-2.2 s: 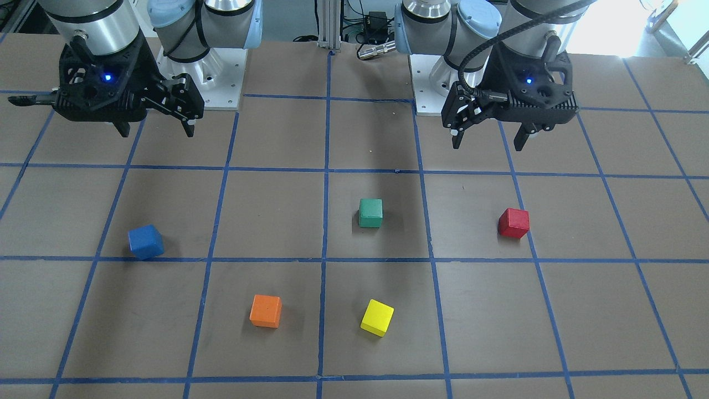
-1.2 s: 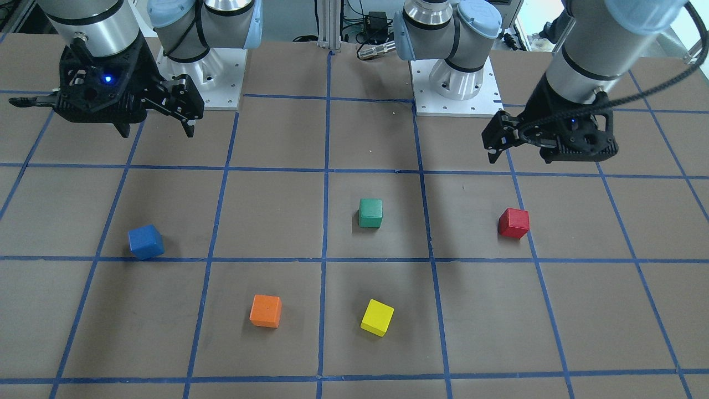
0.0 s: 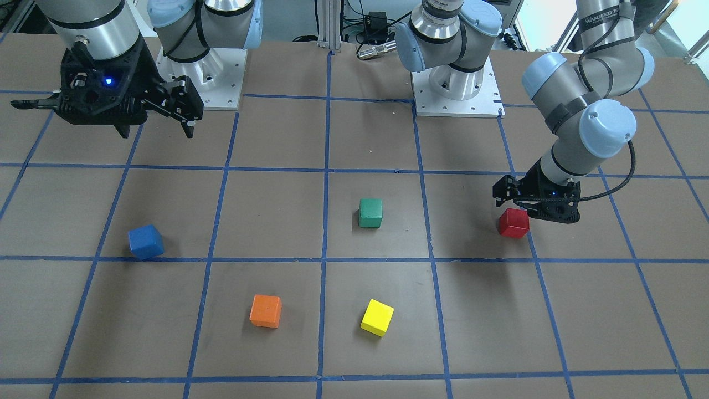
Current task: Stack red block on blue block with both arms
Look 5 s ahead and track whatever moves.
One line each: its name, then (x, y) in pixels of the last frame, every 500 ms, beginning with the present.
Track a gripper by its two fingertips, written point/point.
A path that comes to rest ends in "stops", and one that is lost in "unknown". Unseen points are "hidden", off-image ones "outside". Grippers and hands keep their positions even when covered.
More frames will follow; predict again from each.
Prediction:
red block: (513, 223) (513, 223) (513, 223) (493, 227) (420, 242) (355, 249) (328, 252) stops
robot's left gripper: (536, 209)/(498, 203) (531, 218)/(495, 212) (529, 229)/(499, 223) (514, 230)/(493, 228) (443, 245)/(419, 245) (353, 248)/(329, 249) (340, 254)/(317, 254) (368, 257)/(326, 256) (456, 222)/(407, 218) (522, 152)/(468, 146) (507, 142)/(455, 140)
robot's right gripper: (188, 133)/(128, 132) (188, 133)/(129, 132) (188, 133)/(129, 132) (188, 133)/(129, 132) (187, 131)/(128, 131) (179, 135)/(120, 133) (177, 140)/(120, 138) (185, 147)/(130, 145) (202, 167)/(149, 168) (269, 198)/(220, 204) (326, 214)/(281, 219)

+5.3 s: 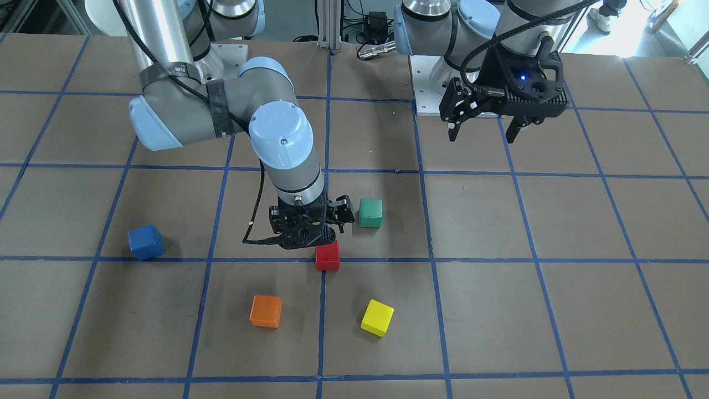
red block: (327, 255) (327, 255) (327, 255) (318, 249) (308, 241) (249, 220) (198, 223) (146, 226) (129, 229) (132, 231) (135, 234)
robot's right gripper: (338, 230)/(296, 235) (343, 238)/(303, 243) (347, 250)/(309, 253) (338, 250)/(315, 252) (321, 238)/(296, 239) (254, 204)/(225, 206) (174, 199)/(145, 202) (140, 213)/(111, 221) (141, 217)/(113, 225) (143, 221)/(116, 230) (143, 224)/(116, 232)

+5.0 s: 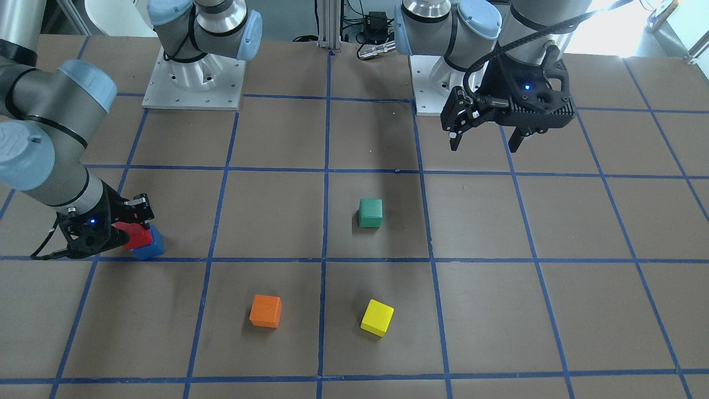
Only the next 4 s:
robot's right gripper: (143, 224)/(116, 232) (146, 222)/(120, 230) (146, 221)/(120, 230) (150, 219)/(111, 231) (130, 208)/(80, 221) (138, 167)/(81, 171) (180, 151)/(124, 152) (193, 143)/(137, 145) (193, 143)/(137, 145)

